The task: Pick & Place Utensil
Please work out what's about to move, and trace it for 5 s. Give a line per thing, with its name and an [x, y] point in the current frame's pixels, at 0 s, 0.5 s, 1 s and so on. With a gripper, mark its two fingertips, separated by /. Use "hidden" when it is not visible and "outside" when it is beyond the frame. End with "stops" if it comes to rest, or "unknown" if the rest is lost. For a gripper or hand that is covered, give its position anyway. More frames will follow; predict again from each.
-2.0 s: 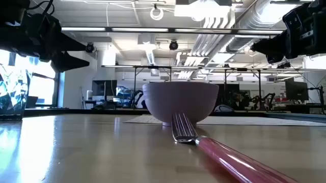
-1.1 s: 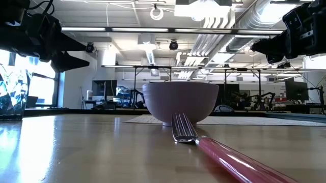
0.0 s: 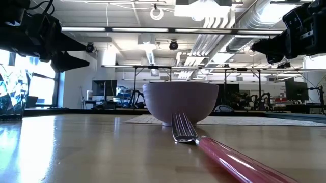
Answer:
robot's right gripper: [253, 47]/[252, 47] [253, 47]/[252, 47] [253, 47]/[252, 47] [253, 19]/[253, 20] [258, 8]/[257, 9] [242, 14]/[239, 20] [191, 7]/[187, 19] [166, 53]/[164, 60] [172, 77]/[170, 80] [180, 86]/[177, 87] [182, 91]/[180, 91]

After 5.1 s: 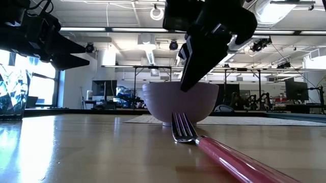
purple bowl: [180, 102] [178, 101] [182, 96] [196, 81] [203, 88] [211, 94] [216, 102] [215, 105] stops
robot's left gripper: [90, 64]/[86, 53] [90, 64]/[86, 53] [90, 64]/[86, 53] [90, 64]/[86, 53] [90, 64]/[86, 53] [90, 64]/[86, 53] [90, 64]/[86, 53] [90, 64]/[86, 53] [90, 64]/[86, 53] [90, 64]/[86, 53] [90, 51]/[74, 32]
robot's right gripper: [181, 91]/[180, 91] [180, 90]/[180, 90] [183, 81]/[183, 81] [194, 71]/[194, 71] [196, 82]/[196, 82] [200, 87]/[200, 87] [206, 92]/[206, 92] [208, 99]/[209, 98] [203, 84]/[205, 83] [159, 23]/[162, 30] [153, 20]/[155, 30]

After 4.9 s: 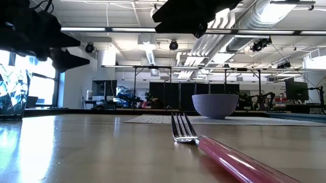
blue faceted glass: [7, 93] [7, 93] [7, 93] [7, 93] [7, 93] [7, 93] [7, 93] [7, 93] [7, 93] [26, 93] [61, 93]
robot's left gripper: [90, 61]/[80, 44] [91, 17]/outside [86, 28]/[82, 8] [44, 36]/[40, 19] [27, 52]/[19, 44] [23, 59]/[22, 54] [15, 69]/[15, 66] [13, 72]/[13, 69] [12, 75]/[9, 77] [44, 84]/[38, 79] [81, 75]/[72, 58]
robot's right gripper: [152, 19]/[154, 29] [149, 10]/[151, 22] [148, 12]/[151, 23] [148, 13]/[151, 24] [150, 16]/[152, 26] [149, 18]/[152, 28] [150, 19]/[152, 29] stops

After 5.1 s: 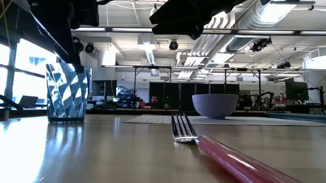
robot's left gripper: [81, 72]/[73, 55] [57, 43]/[43, 15] [14, 58]/outside [19, 82]/outside [33, 107]/[29, 115] [38, 113]/[35, 123] [53, 115]/[51, 125] [64, 113]/[62, 119] [71, 104]/[70, 106] [73, 98]/[74, 99] [75, 91]/[78, 89]
robot's right gripper: [149, 20]/[152, 30] [149, 22]/[152, 31] [149, 22]/[152, 31] [149, 21]/[152, 31] [149, 23]/[152, 32] [149, 25]/[153, 33] [149, 25]/[153, 33] [149, 25]/[153, 33] [149, 26]/[153, 34] [148, 28]/[152, 36] [145, 29]/[147, 36]

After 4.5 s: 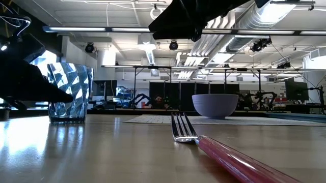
blue faceted glass: [69, 93] [73, 92] [77, 92] [90, 72] [113, 37] [123, 28] [127, 21] [129, 16] [131, 7] [131, 7] [137, 8]
robot's left gripper: [73, 98]/[74, 99] [75, 91]/[78, 89] [81, 97]/[85, 96] [94, 74]/[95, 67] [118, 38]/[118, 23] [134, 39]/[136, 20] [134, 31]/[137, 11] [134, 26]/[138, 4] [136, 19]/outside [136, 15]/outside [131, 19]/outside
robot's right gripper: [148, 28]/[152, 36] [145, 29]/[147, 36] [139, 39]/[142, 45] [136, 63]/[140, 69] [127, 49]/[132, 62] [125, 40]/[129, 55] [121, 22]/[126, 44] [119, 11]/[124, 39] outside/[122, 22] outside/[123, 23] [121, 6]/[129, 29]

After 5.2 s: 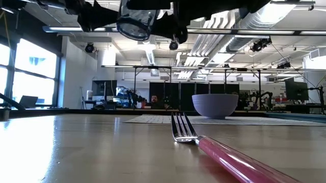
blue faceted glass: [142, 9] [187, 27] [223, 47] [244, 72] [255, 90] [259, 95] [257, 98] [254, 100] stops
robot's left gripper: [127, 15]/outside [97, 28]/[87, 6] [90, 45]/[79, 25] [89, 46]/[76, 26] [90, 45]/[78, 26] stops
robot's right gripper: [128, 6]/[137, 27] [179, 23]/[192, 32] [221, 61]/[238, 59] [236, 82]/[254, 80] [244, 96]/[264, 98] [249, 103]/[269, 104] [243, 105]/[262, 106] [243, 108]/[263, 107] [242, 110]/[264, 109] [248, 112]/[271, 110] [248, 104]/[271, 103]

